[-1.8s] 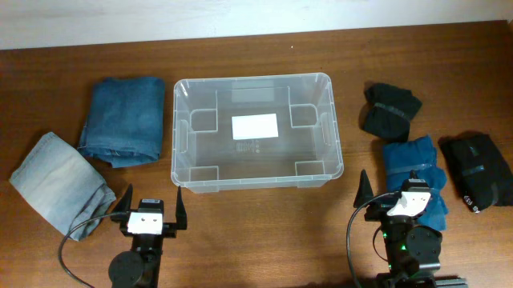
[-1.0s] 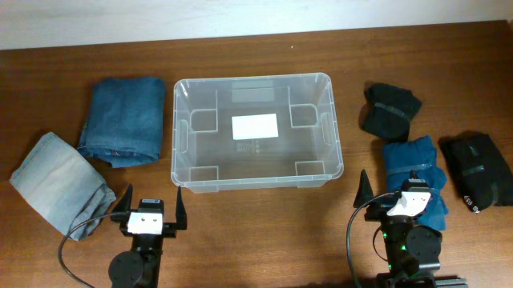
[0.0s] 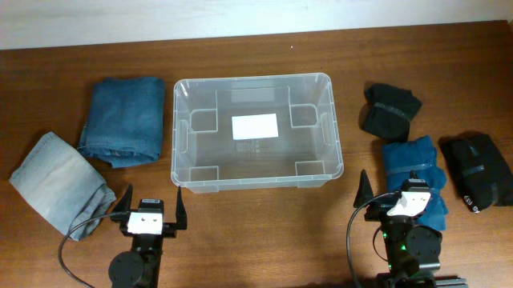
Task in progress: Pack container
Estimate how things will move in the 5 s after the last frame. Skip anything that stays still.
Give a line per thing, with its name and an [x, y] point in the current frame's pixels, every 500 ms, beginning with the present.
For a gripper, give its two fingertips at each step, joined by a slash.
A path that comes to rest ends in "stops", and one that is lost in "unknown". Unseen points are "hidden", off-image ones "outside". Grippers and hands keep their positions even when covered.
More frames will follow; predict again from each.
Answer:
small black taped cloth bundle: [391, 112] [391, 112] [391, 112] [391, 112] [391, 112] [391, 112] [391, 112] [391, 112] [391, 112] [390, 113] [409, 75]
robot's right gripper: [364, 171]/[405, 172] [364, 171]/[405, 172] [360, 172]/[401, 170] [387, 136]/[438, 136] [435, 85]/[481, 101] [477, 82]/[511, 103] [405, 87]/[437, 92] [396, 90]/[429, 100] [389, 105]/[416, 116] [396, 110]/[403, 113] [425, 62]/[431, 64]

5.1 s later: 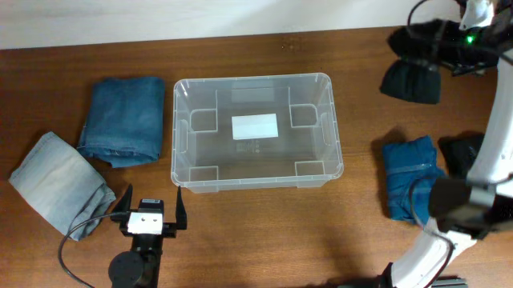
small black taped cloth bundle: [414, 65] [314, 93] [284, 112] [265, 130] [265, 136] [262, 140] stops
blue taped cloth bundle: [414, 182] [414, 182] [414, 182] [414, 182] [414, 182] [414, 182] [414, 182] [414, 182] [412, 182] [401, 178] [394, 174]
robot's right gripper: [420, 53]/[425, 55] [307, 84]/[313, 84] [270, 104]/[275, 104] [264, 123]/[268, 123] [262, 129]/[269, 129] [246, 133]/[275, 132] [307, 94]/[347, 96] [444, 132]/[483, 156] [418, 164]/[450, 184] [390, 158]/[409, 183] [396, 162]/[423, 185]

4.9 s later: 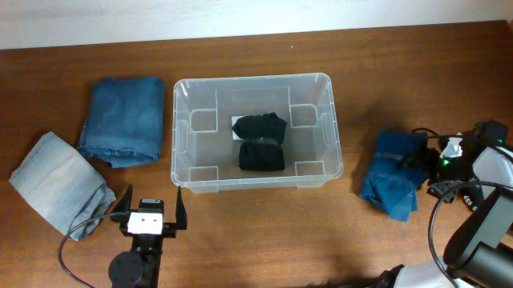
blue taped cloth bundle: [394, 174] [395, 173] [398, 174] [349, 139] [309, 114] [305, 125] [301, 132] [298, 133] stops
robot's right gripper: [398, 165]/[424, 189] [394, 162]/[413, 177] [403, 168]/[405, 169] [387, 97]/[390, 98] [300, 104]/[303, 104] [302, 119]/[305, 119] [300, 125]/[302, 125] [295, 124]/[298, 125] [287, 125]/[314, 123] [298, 125]/[309, 124] [299, 138]/[310, 137]

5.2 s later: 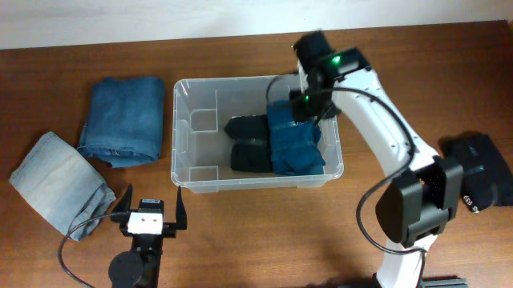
large black cloth bundle with white print: [479, 172] [479, 172] [479, 172] [479, 172] [479, 172] [477, 172] [478, 171] [478, 171] [477, 171] [477, 171] [469, 163]
robot's right gripper: [296, 118]/[311, 116] [413, 93]/[430, 101] outside outside [477, 182]/[494, 214] [470, 182]/[484, 213] [484, 168]/[500, 203] [493, 171]/[506, 207] [483, 176]/[491, 201] [485, 187]/[486, 192] [482, 178]/[482, 178]

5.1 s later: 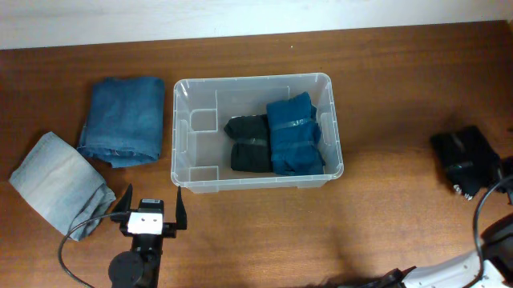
large black cloth bundle with white print: [467, 161] [438, 80] [325, 98] [235, 120] [226, 134] [222, 145] [216, 147] stops
robot's right gripper: [482, 170]/[482, 171] [452, 88]/[452, 88] [309, 94]/[310, 94] [256, 117]/[256, 117] [238, 138]/[238, 138] [233, 146]/[233, 145] [219, 160]/[217, 121] [217, 131]/[238, 97] [283, 84]/[324, 61] [286, 84]/[327, 61] [282, 80]/[323, 57]

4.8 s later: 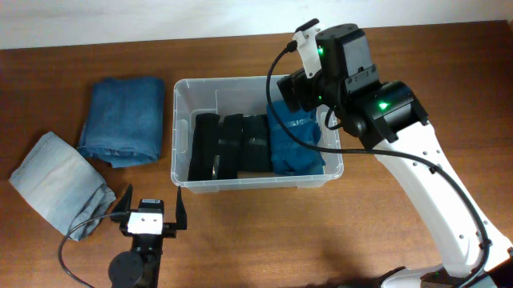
robot's left gripper: [133, 185]/[178, 187] [133, 185]/[178, 187] [133, 185]/[178, 187] [133, 185]/[178, 187] [133, 185]/[178, 187] [133, 185]/[178, 187] [133, 185]/[178, 187] [133, 185]/[178, 187] [133, 181]/[179, 186] [123, 162]/[177, 172] [100, 187]/[149, 174]
robot's right gripper: [283, 80]/[324, 58] [289, 76]/[333, 52] [361, 101]/[426, 71] [404, 159]/[471, 147] [367, 162]/[416, 155] [357, 168]/[402, 161] [353, 174]/[395, 167] stops

